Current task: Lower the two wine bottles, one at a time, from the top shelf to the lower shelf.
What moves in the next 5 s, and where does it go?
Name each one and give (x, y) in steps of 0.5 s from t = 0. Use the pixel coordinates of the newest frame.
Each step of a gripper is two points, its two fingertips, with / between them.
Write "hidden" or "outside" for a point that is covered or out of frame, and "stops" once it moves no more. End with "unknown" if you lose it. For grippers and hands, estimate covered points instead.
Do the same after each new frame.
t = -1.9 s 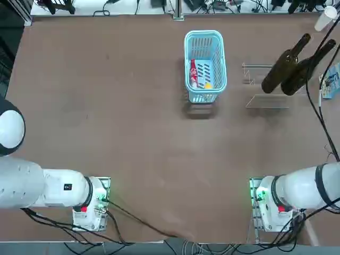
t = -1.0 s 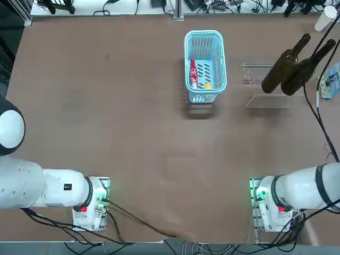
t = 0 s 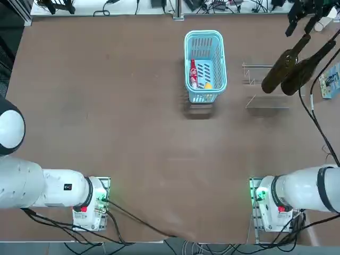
straight-sided brown wine bottle: (283, 67) (283, 67) (283, 67) (283, 67) (283, 67) (283, 67) (283, 67) (282, 58) (280, 44) (276, 43) (271, 41)
right gripper: (287, 36)/(307, 33) (288, 42)/(308, 39) (290, 46)/(308, 44) (291, 49)/(308, 46) (293, 50)/(308, 48) (294, 49)/(307, 49) (296, 48)/(305, 50) (296, 39)/(305, 41) (293, 24)/(303, 25) (289, 23)/(297, 25) (284, 22)/(292, 25)

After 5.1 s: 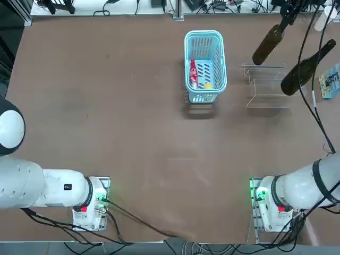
straight-sided brown wine bottle: (270, 41) (268, 45) (266, 48) (264, 51) stops
right gripper: (283, 22)/(291, 24) (278, 26)/(286, 28) (276, 30)/(284, 32) (274, 33)/(282, 35) (272, 30)/(283, 32) (279, 25)/(294, 27) (295, 22)/(312, 20) (311, 19)/(330, 14) (321, 29)/(339, 24) (319, 40)/(337, 35) (318, 48)/(334, 43)

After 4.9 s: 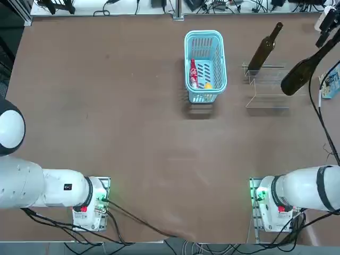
tapered dark wine bottle: (304, 71) (304, 71) (304, 71) (304, 71) (304, 71) (303, 71) (301, 61) (299, 49) (296, 37) (291, 39) (290, 46)
right gripper: (318, 47)/(335, 43) (317, 50)/(333, 46) (319, 50)/(332, 49) (321, 50)/(332, 51) (322, 50)/(331, 54) (322, 50)/(331, 54) (319, 41)/(328, 44) (315, 28)/(324, 31) (311, 15)/(319, 18) (307, 18)/(314, 20) (304, 22)/(312, 24)

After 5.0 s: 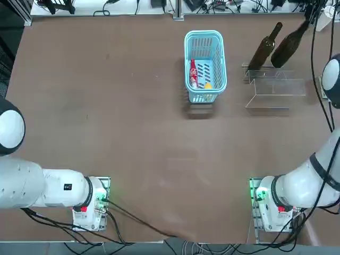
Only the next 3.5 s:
right gripper: (304, 22)/(312, 24) (302, 27)/(310, 29) (301, 28)/(309, 30) (301, 28)/(309, 30) (302, 20)/(316, 22) (309, 7)/(326, 8) outside outside

